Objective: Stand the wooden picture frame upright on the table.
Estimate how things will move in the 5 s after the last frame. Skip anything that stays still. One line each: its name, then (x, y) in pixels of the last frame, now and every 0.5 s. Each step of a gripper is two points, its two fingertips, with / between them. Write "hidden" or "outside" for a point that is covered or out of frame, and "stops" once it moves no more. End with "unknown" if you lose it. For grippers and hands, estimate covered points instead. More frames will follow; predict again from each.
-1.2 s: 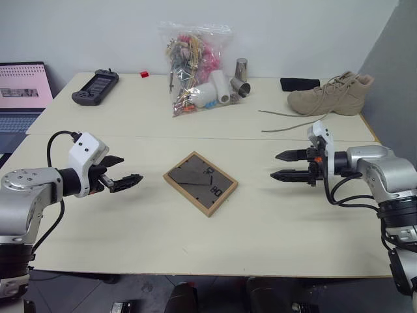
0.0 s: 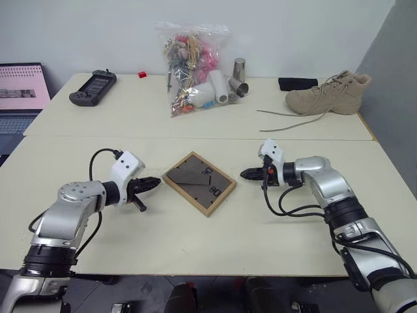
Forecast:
wooden picture frame: (200, 183) (204, 181) (205, 180) (201, 180) (198, 181) (211, 182) (228, 183) (228, 185) (228, 186) (225, 186) (211, 186)
left gripper: (161, 181)/(160, 179) (175, 174)/(174, 172) (178, 170)/(177, 168) (180, 168)/(179, 166) (182, 171)/(181, 169) (190, 184)/(189, 182) (201, 192)/(200, 190) (192, 195)/(190, 194) (199, 192)/(197, 193) (211, 189)/(208, 192) (220, 196)/(216, 199)
right gripper: (240, 175)/(241, 173) (226, 186)/(227, 185) (233, 180)/(234, 179) (230, 181)/(231, 180) (221, 189)/(222, 188) (230, 186)/(231, 184) (243, 183)/(243, 181) (253, 180)/(253, 179) (254, 182)/(255, 181) (249, 186)/(250, 185) (232, 188)/(233, 186)

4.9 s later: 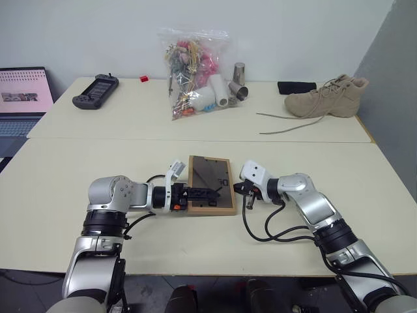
wooden picture frame: (211, 185) (213, 174) (214, 160) (210, 154) (211, 155) (212, 158) (217, 167) (224, 172) (226, 168) (227, 152) (225, 140)
left gripper: (220, 194)/(216, 198) (216, 186)/(213, 189) (212, 175)/(209, 177) (209, 170)/(206, 173) (211, 172)/(208, 174) (211, 173)/(208, 176) (213, 179)/(210, 182) (219, 183)/(216, 186) (210, 174)/(206, 178) (195, 167)/(184, 162) (193, 172)/(171, 153)
right gripper: (232, 188)/(233, 186) (242, 180)/(244, 177) (246, 169)/(251, 163) (221, 154)/(230, 142) (210, 157)/(220, 141) (244, 166)/(251, 148) (248, 170)/(251, 143) (230, 162)/(229, 143) (233, 154)/(234, 147) (230, 154)/(232, 149) (219, 159)/(222, 156)

